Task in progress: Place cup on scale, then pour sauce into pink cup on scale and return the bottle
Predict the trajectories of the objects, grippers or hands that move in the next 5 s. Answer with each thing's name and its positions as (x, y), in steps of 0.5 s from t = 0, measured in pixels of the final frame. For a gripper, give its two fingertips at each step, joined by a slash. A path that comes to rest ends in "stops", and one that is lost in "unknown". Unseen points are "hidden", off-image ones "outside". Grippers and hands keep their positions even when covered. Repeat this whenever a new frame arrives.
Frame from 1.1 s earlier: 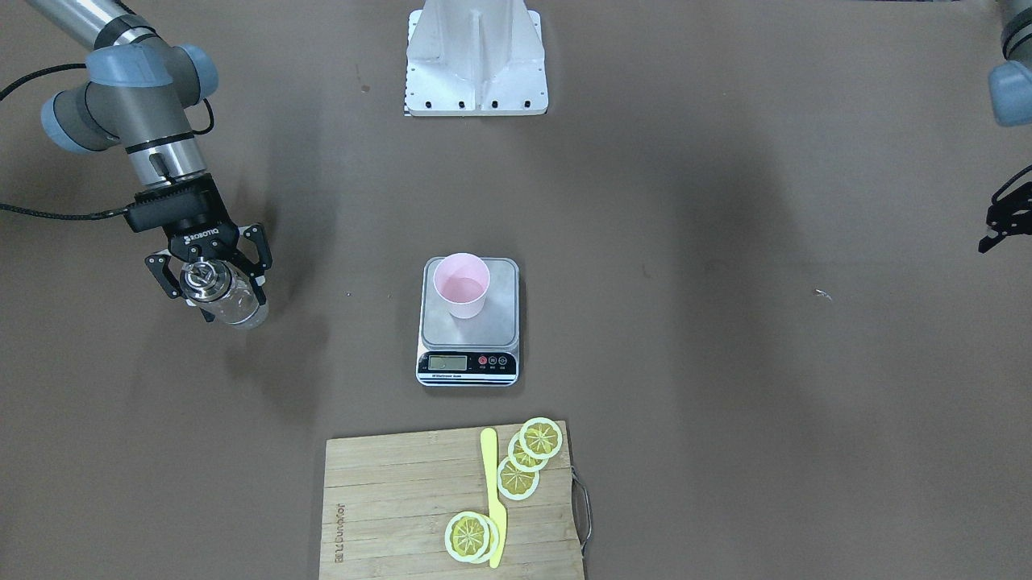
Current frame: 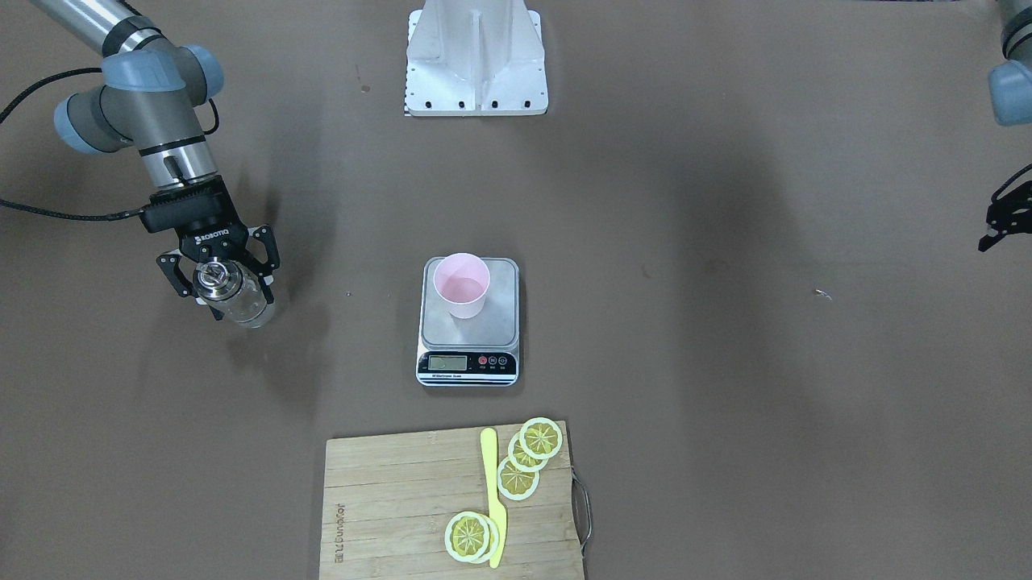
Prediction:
robot's right gripper: (274, 307)/(227, 322) (276, 308)/(231, 322) (278, 308)/(233, 322) (284, 300)/(232, 319) (282, 291)/(220, 314) (258, 280)/(197, 304) (257, 279)/(196, 302) (252, 274)/(192, 296) (244, 259)/(184, 281) (220, 246)/(160, 269) (173, 260)/(108, 279)

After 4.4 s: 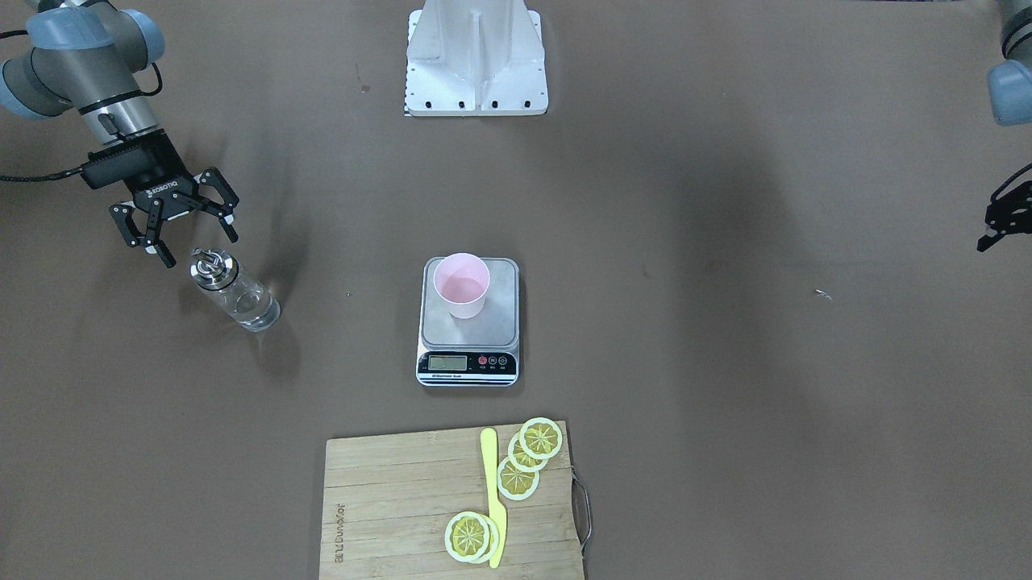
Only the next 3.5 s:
robot's left gripper: outside/(983, 250) outside/(988, 249) outside/(1027, 250) outside outside outside outside outside
robot's right gripper: (232, 244)/(173, 267) (183, 257)/(119, 277) (137, 277)/(70, 294) (46, 296)/outside outside outside outside outside

